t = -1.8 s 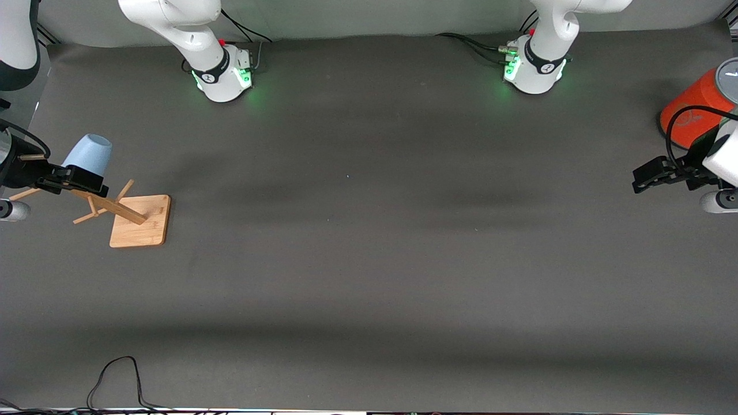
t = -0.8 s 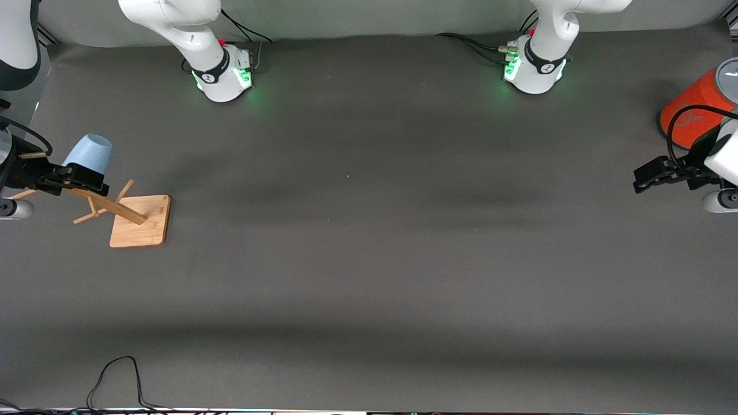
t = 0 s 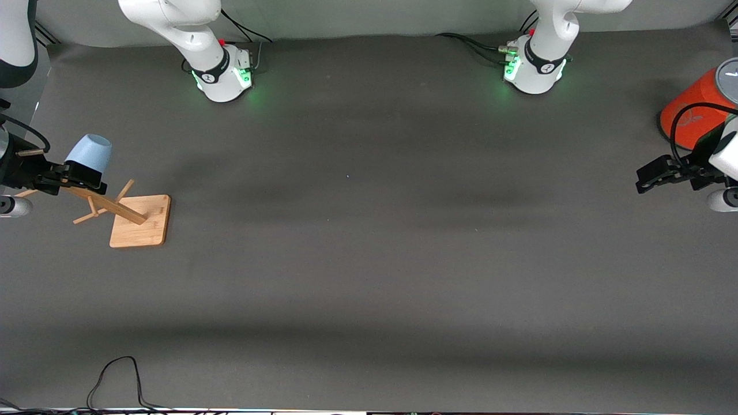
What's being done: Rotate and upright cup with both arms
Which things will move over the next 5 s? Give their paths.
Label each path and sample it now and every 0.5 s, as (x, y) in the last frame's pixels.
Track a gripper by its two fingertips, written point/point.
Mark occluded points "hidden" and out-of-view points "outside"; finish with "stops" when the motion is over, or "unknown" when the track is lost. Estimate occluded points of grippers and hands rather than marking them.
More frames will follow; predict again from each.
light blue cup: (88, 159) (88, 159) (88, 159) (88, 159) (88, 159) (88, 159) (87, 158) (91, 154) (101, 145) (112, 136) (139, 128)
robot's left gripper: (641, 189)/(691, 186) (635, 190)/(686, 188) (636, 199)/(687, 197) (623, 199)/(674, 199) (621, 200)/(673, 200) (621, 200)/(673, 200) (621, 201)/(672, 201) (622, 213)/(673, 213) (618, 224)/(670, 223) (619, 224)/(670, 224) (622, 193)/(675, 190)
robot's right gripper: (60, 190)/(103, 190) (50, 182)/(93, 183) (30, 148)/(67, 156) (38, 128)/(64, 149) (46, 134)/(67, 157) (67, 148)/(85, 170) (73, 150)/(91, 172) (79, 154)/(94, 172) (82, 155)/(97, 173) (102, 139)/(117, 158) (118, 123)/(133, 144)

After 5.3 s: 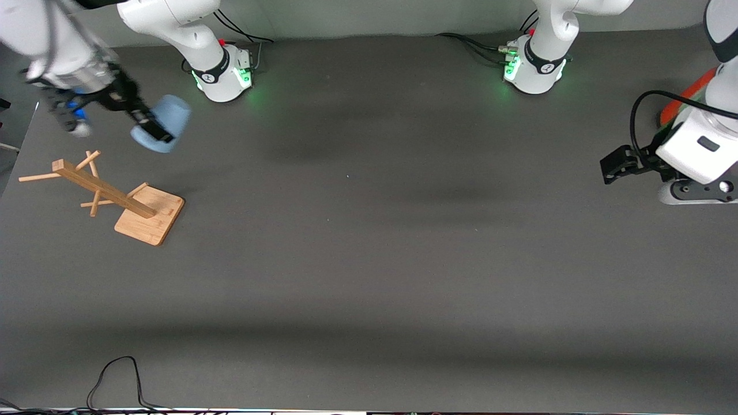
light blue cup: (161, 123) (269, 126) (346, 146) (376, 168) (386, 181) (394, 188) (398, 190) (399, 194) (399, 198) (401, 204) (404, 213)
robot's left gripper: (608, 180)/(661, 178) (609, 174)/(662, 169) (611, 172)/(662, 161) (607, 171)/(657, 160) (557, 171)/(605, 163) (527, 176)/(573, 171) (501, 179)/(546, 175) (495, 178)/(539, 174) (469, 190)/(510, 179) (420, 195)/(455, 181) (385, 196)/(415, 180)
robot's right gripper: (152, 119)/(168, 140) (256, 118)/(270, 141) (344, 136)/(351, 160) (372, 158)/(374, 181) (382, 175)/(382, 197) (384, 176)/(384, 202) (384, 178)/(384, 204) (382, 173)/(381, 202) (336, 146)/(343, 180) (224, 129)/(247, 164) (129, 137)/(167, 158)

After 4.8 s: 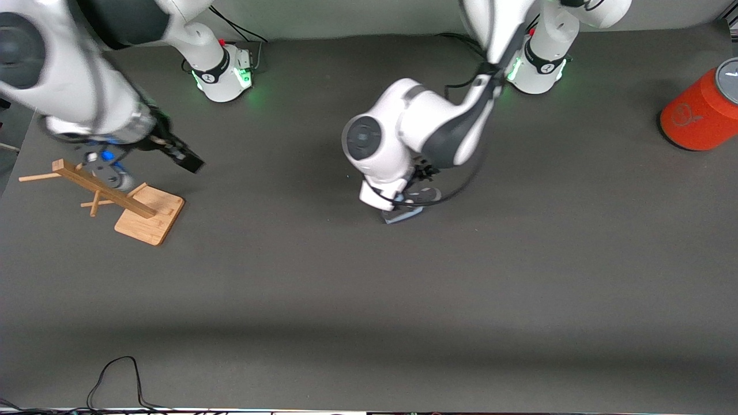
light blue cup: (402, 210) (405, 217) (408, 220) (410, 220) (408, 217) (393, 208) (373, 203) (372, 205) (380, 200) stops
robot's left gripper: (396, 193)/(428, 179) (374, 212)/(402, 194) (381, 225)/(407, 208) (396, 220)/(407, 212) (401, 215)/(408, 210) (401, 205)/(402, 204) (375, 188)/(377, 187) (383, 196)/(385, 195) (388, 190)/(390, 189) (376, 191)/(398, 179) (381, 184)/(411, 170)
robot's right gripper: (166, 134)/(198, 163) (106, 144)/(147, 156) (93, 161)/(133, 169) (85, 167)/(125, 175) (79, 178)/(120, 179) (72, 185)/(115, 183) stops

